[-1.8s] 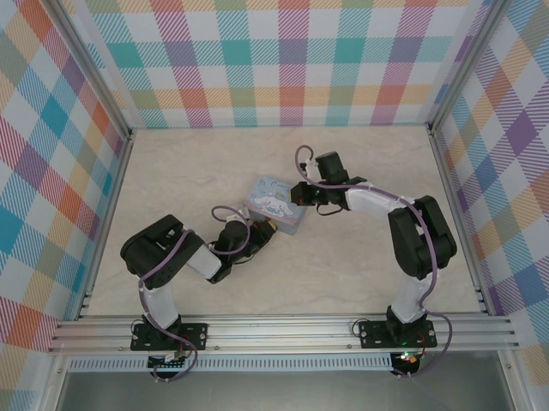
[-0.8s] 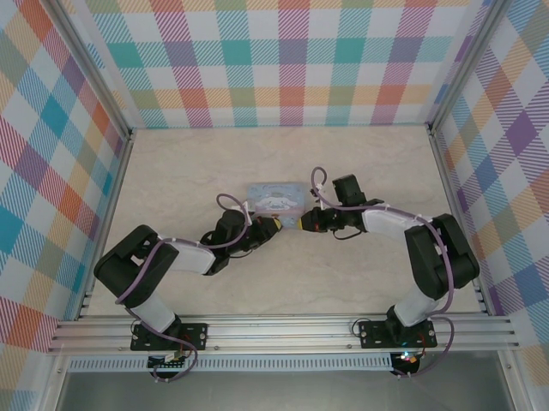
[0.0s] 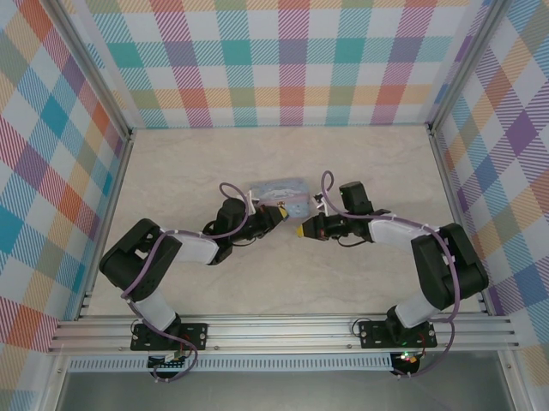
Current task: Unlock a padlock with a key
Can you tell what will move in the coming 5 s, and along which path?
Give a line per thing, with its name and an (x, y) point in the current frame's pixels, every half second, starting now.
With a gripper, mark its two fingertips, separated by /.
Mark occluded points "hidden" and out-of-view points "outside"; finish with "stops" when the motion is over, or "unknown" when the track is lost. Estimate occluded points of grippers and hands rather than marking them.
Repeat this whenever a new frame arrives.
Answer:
robot's right gripper: (299, 230)/(299, 230) (296, 223)/(296, 223) (295, 222)/(295, 222) (294, 221)/(294, 221) (292, 218)/(292, 218) (295, 216)/(295, 216) (296, 213)/(297, 213) (297, 212)/(298, 213) (304, 211)/(304, 211) (298, 217)/(298, 217) (297, 214)/(297, 214)

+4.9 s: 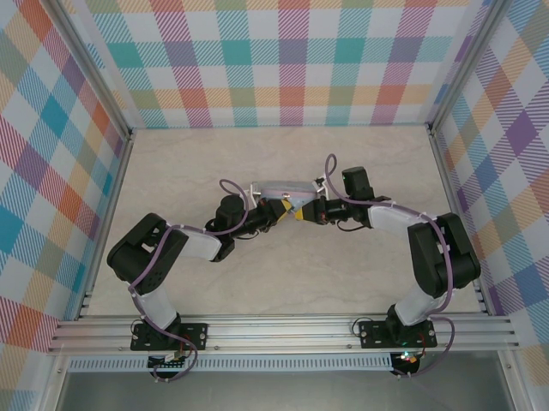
light blue cartoon tin box: (287, 197) (287, 197) (287, 197) (287, 197) (286, 196) (284, 194) (282, 191) stops
small blue padlock: (287, 203) (287, 203) (287, 203) (287, 203) (285, 201) (283, 199) stops
small silver key: (292, 211) (292, 211) (292, 211) (292, 211) (291, 209) (289, 207) stops
robot's left gripper: (290, 207)/(291, 206) (290, 207)/(291, 207) (291, 208)/(291, 207) (290, 208)/(291, 207) (290, 207)/(291, 207) (288, 203)/(289, 203) (287, 200)/(287, 199) (285, 197)/(286, 196) (286, 196)/(286, 196) (287, 197)/(287, 197) (288, 200)/(288, 199)
robot's right gripper: (297, 214)/(297, 214) (299, 216)/(299, 216) (299, 216)/(299, 216) (298, 214)/(298, 214) (298, 213)/(298, 213) (294, 209)/(294, 209) (292, 205)/(292, 205) (289, 202)/(289, 202) (290, 202)/(290, 202) (292, 203)/(292, 203) (293, 205)/(294, 205)

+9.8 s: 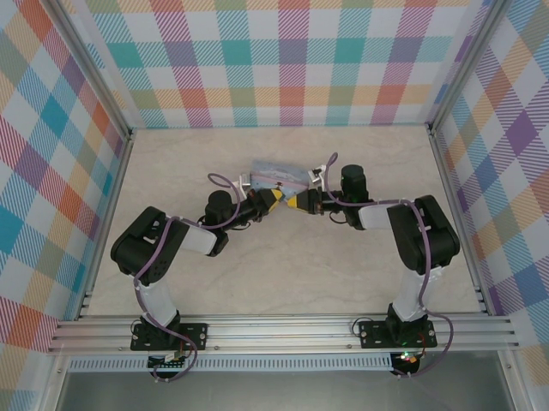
light blue cartoon tin box: (279, 182) (275, 183) (278, 182) (278, 178) (278, 176) (281, 181) (286, 187) (287, 190) (284, 190) (280, 191) (281, 194)
robot's right gripper: (288, 199)/(288, 199) (285, 199)/(285, 199) (285, 198)/(285, 199) (285, 194)/(285, 194) (285, 189)/(285, 189) (286, 192)/(286, 193) (293, 201)/(295, 203) (302, 205)/(305, 205) (295, 209)/(297, 208) (291, 204)/(293, 204) (300, 203)/(307, 199)

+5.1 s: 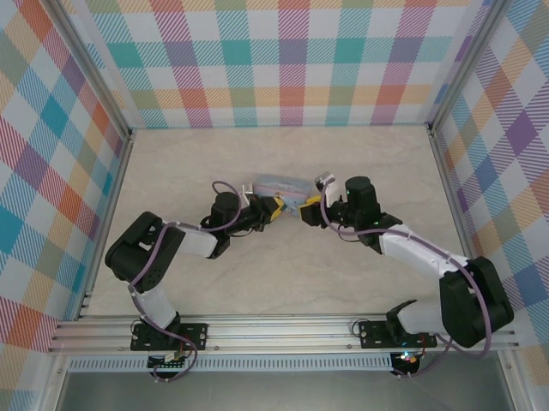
small blue padlock: (279, 201) (279, 201) (279, 201) (279, 200) (278, 200) (277, 204) (277, 216) (276, 226) (275, 226) (275, 226) (281, 225)
small silver key: (284, 207) (283, 207) (283, 207) hidden hidden hidden hidden (282, 234) stops
robot's left gripper: (283, 205)/(283, 204) (281, 205)/(282, 204) (281, 205)/(282, 204) (281, 205)/(281, 203) (280, 204)/(280, 202) (280, 205)/(280, 204) (276, 217)/(277, 216) (268, 229)/(275, 221) (228, 204)/(245, 189) (245, 198)/(262, 184) (251, 204)/(269, 191)
robot's right gripper: (300, 205)/(309, 199) (303, 216)/(310, 203) (290, 212)/(294, 202) (290, 208)/(292, 204) (289, 204)/(289, 204) (287, 208)/(289, 206) (298, 212)/(309, 200) (307, 202)/(327, 196) (304, 202)/(324, 204) (296, 196)/(314, 202) (287, 178)/(305, 182)

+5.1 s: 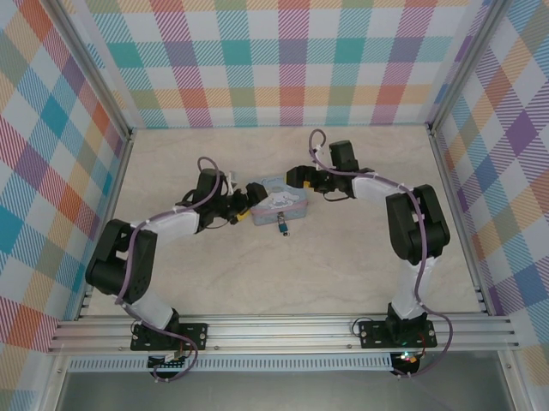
robot's left gripper: (250, 209)/(268, 196) (240, 201)/(259, 189) (261, 177)/(279, 165) (264, 180)/(282, 168) (264, 179)/(282, 167) (263, 181)/(281, 169) (262, 195)/(281, 184) (277, 187)/(298, 179) (283, 201)/(304, 192) stops
robot's right gripper: (287, 178)/(305, 180) (297, 197)/(317, 194) (281, 224)/(295, 220) (281, 224)/(291, 221) (282, 225)/(287, 223) (290, 221)/(293, 220) (301, 219)/(304, 219) (302, 220)/(306, 219) (304, 214)/(308, 214) (306, 208)/(309, 208) (305, 197)/(308, 198)

